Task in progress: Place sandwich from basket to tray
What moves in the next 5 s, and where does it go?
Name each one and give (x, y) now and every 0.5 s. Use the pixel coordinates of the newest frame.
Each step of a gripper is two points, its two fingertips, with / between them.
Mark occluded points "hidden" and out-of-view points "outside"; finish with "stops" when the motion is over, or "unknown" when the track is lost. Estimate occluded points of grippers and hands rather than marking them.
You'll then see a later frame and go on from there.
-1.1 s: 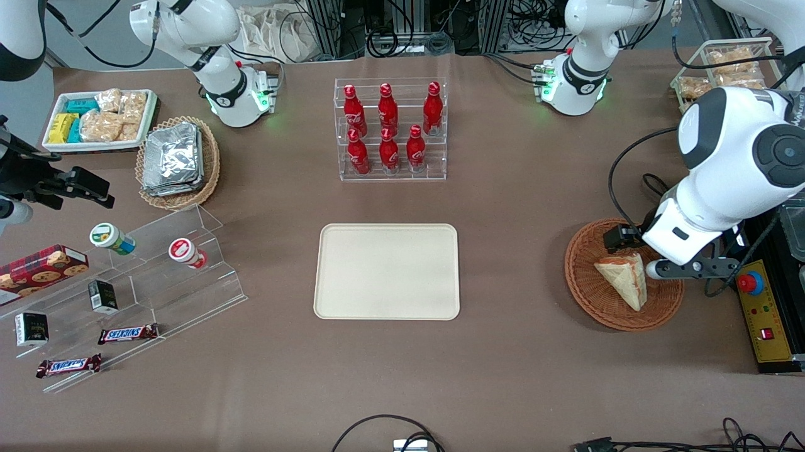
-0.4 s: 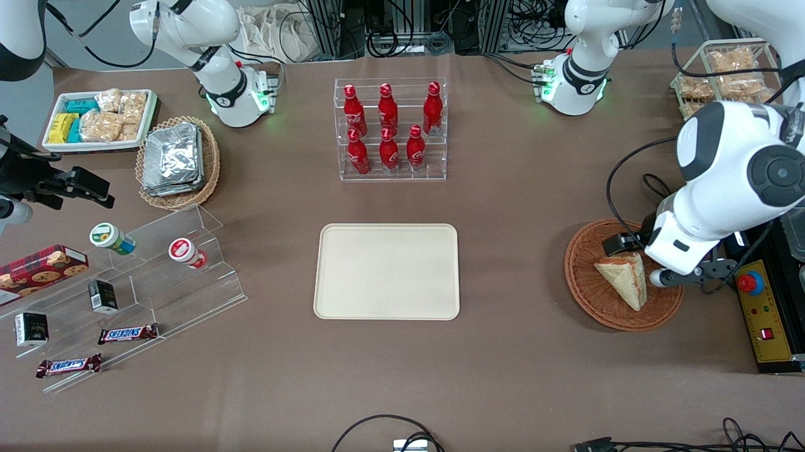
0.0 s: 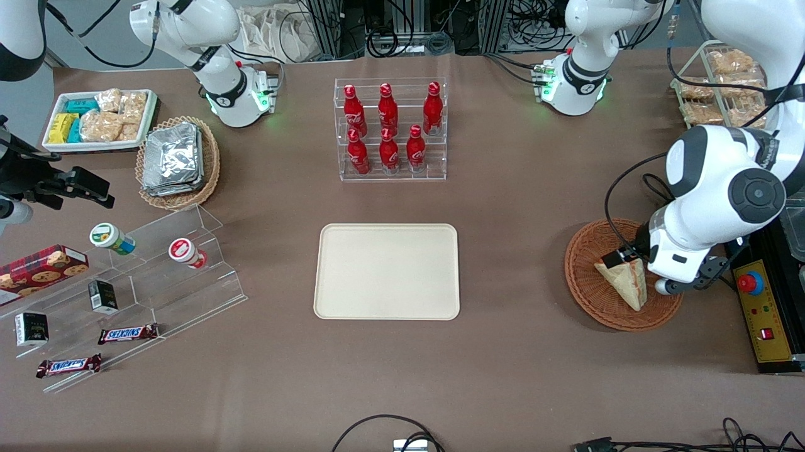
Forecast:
triangular sandwich: (625, 277) (625, 277) (625, 277) (625, 277) (625, 278) (627, 278) (617, 275) (564, 271) (512, 267) (473, 268) (450, 276)
gripper: (609, 263)/(643, 246) (621, 272)/(651, 255) (620, 281)/(647, 263) (620, 277)/(643, 256) (620, 275)/(637, 259) (624, 274)/(632, 267) (630, 265)/(636, 261) (595, 247)/(606, 243) (526, 230)/(533, 229) (464, 249)/(470, 247) (447, 260)/(453, 259)

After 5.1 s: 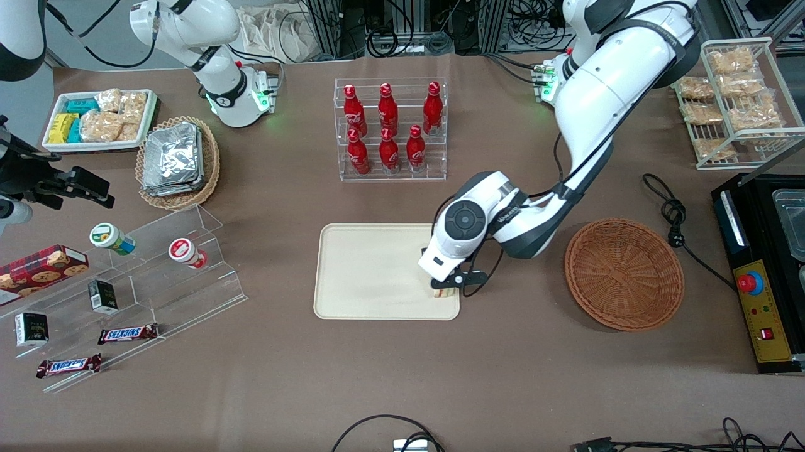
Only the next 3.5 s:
gripper: (444, 259)/(450, 258) (436, 260)/(450, 259) (431, 254)/(465, 251) (461, 215)/(499, 212) (492, 201)/(532, 197) (502, 198)/(544, 198) (591, 210)/(638, 208) (634, 222)/(682, 219)

